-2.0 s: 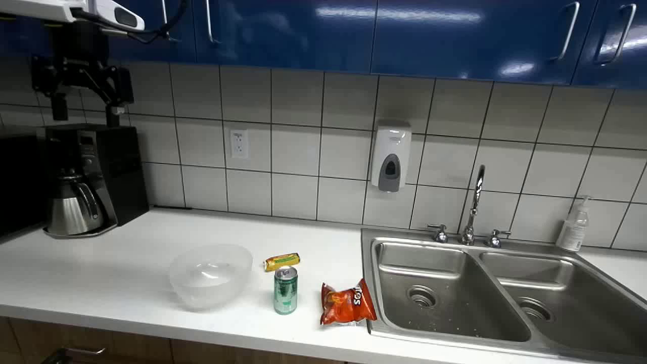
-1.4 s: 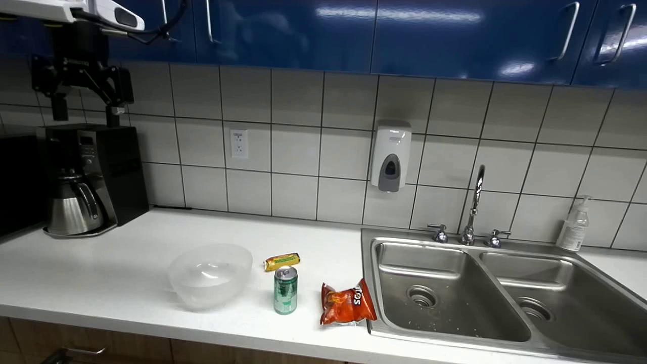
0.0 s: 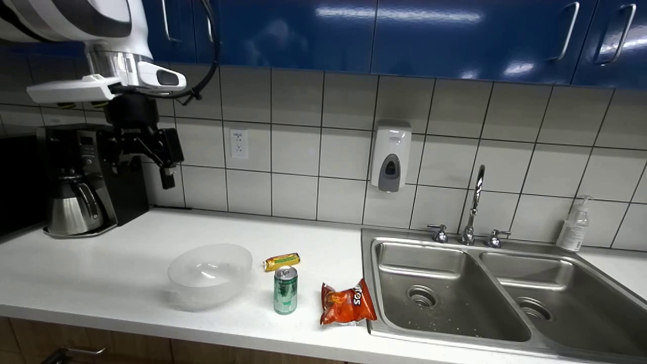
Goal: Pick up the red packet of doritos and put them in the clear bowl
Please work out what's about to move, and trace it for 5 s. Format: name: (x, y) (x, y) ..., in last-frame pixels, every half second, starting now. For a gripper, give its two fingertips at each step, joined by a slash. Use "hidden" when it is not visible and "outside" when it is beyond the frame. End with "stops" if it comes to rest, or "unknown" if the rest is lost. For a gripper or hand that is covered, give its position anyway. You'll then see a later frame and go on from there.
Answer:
gripper: (170, 187)/(130, 187) (205, 213)/(172, 210) (236, 243)/(210, 235) (265, 266)/(243, 255) (300, 275)/(279, 263) (322, 287)/(302, 276) (335, 293)/(316, 282) (348, 301)/(330, 290) (349, 301)/(332, 291) (350, 298)/(333, 288) (352, 292)/(336, 282)

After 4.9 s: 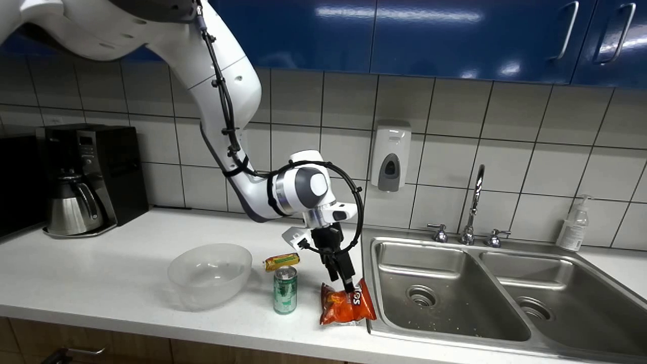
red Doritos packet: (347, 304) (347, 304) (347, 304) (348, 304) (349, 303) (347, 295) (338, 265) (328, 239) (301, 229) (270, 222) (241, 217)
gripper: (351, 292)/(335, 282) (352, 292)/(336, 282) (349, 296)/(333, 285) (347, 302)/(337, 295) (343, 299)/(343, 299) (341, 293)/(341, 293) (332, 260)/(332, 260) (323, 235)/(323, 235) (298, 217)/(298, 217) (263, 211)/(263, 211) (237, 213)/(237, 213)

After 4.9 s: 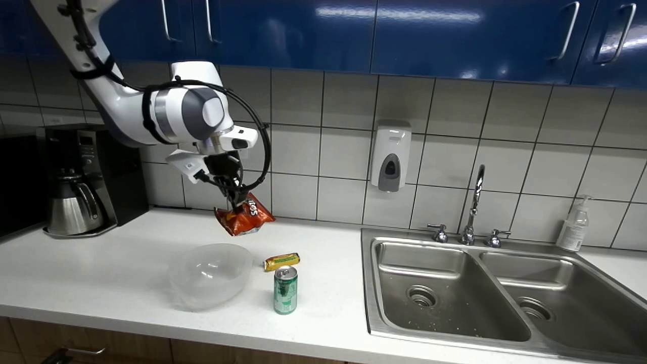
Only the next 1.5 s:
red Doritos packet: (243, 215) (233, 227) (223, 238) (217, 270)
gripper: (240, 212)/(239, 212) (228, 223)/(228, 223) (220, 233)/(220, 233) (211, 243)/(208, 241)

